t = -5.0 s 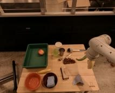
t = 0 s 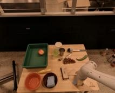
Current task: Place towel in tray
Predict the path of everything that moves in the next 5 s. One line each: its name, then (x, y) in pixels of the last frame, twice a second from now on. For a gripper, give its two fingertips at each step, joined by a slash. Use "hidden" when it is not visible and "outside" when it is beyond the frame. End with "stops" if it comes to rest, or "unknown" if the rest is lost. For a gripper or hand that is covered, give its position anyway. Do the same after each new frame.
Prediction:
grey-blue towel: (78, 80) (76, 78) (75, 76) (73, 74) (72, 71) (70, 69) (69, 67) (67, 65) (65, 62) (64, 60) (62, 58)
robot's right gripper: (78, 83)/(76, 73) (77, 79)/(76, 76) (78, 76)/(77, 75) (76, 73)/(76, 72) (74, 70)/(74, 69) (72, 67)/(72, 66) (69, 65)/(69, 64) (67, 63)/(67, 62) (65, 60)/(64, 59) (63, 58)/(62, 57) (61, 56)/(61, 55)

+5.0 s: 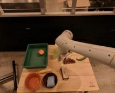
grey-blue towel: (62, 58) (60, 58) (58, 58) (57, 57) (55, 57) (53, 57) (51, 57) (49, 57) (47, 56) (45, 56) (43, 56)
robot's right gripper: (61, 56)/(61, 55) (59, 55)/(59, 54) (57, 55)/(56, 54) (55, 55)/(54, 54) (52, 55)/(52, 54) (51, 54)/(50, 54) (48, 54)/(48, 53) (46, 54)/(45, 54) (44, 54)/(44, 54) (44, 54)/(43, 54) (43, 54)/(42, 53)

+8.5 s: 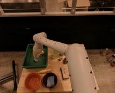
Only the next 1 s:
grey-blue towel: (36, 58) (37, 60) (38, 61)
robot's right gripper: (40, 59)/(30, 55) (40, 61)/(29, 57) (40, 58)/(29, 54)

